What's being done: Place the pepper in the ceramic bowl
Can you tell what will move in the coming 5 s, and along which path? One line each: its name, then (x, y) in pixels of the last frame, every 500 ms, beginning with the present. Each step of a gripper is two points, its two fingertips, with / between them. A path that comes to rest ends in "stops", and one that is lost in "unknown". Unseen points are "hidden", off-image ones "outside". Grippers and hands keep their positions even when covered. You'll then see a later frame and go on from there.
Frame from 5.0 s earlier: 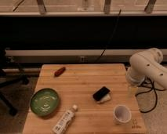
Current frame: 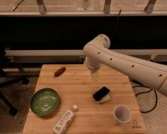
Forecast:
robot's right gripper: (94, 81)/(85, 66) (89, 80)/(81, 64) (83, 78)/(76, 63) (79, 77)/(73, 63) (76, 78)/(71, 63) (74, 78)/(70, 64) (71, 79)/(68, 65) (69, 79)/(67, 65) (68, 79)/(66, 66) (66, 79)/(65, 66) (64, 80)/(64, 67)

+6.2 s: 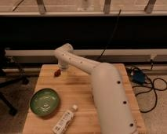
dark red pepper: (60, 72) (59, 72) (59, 73) (59, 73) (59, 73) (58, 74) (58, 74) (58, 75) (57, 75) (56, 77) (54, 78)
robot's right gripper: (63, 80)/(62, 67) (63, 80)/(61, 68) (63, 79)/(60, 67) (62, 78)/(59, 71) (60, 75)/(60, 74) (61, 74)/(60, 74) (61, 74)/(60, 74) (60, 75)/(59, 74) (58, 76)/(58, 75) (56, 77)/(56, 77) (55, 79)/(54, 78)

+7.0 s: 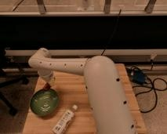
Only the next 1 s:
dark red pepper: (50, 84) (49, 85) (47, 90)
robot's right gripper: (50, 85)/(49, 85) (50, 86)/(49, 85) (52, 93)/(43, 88)

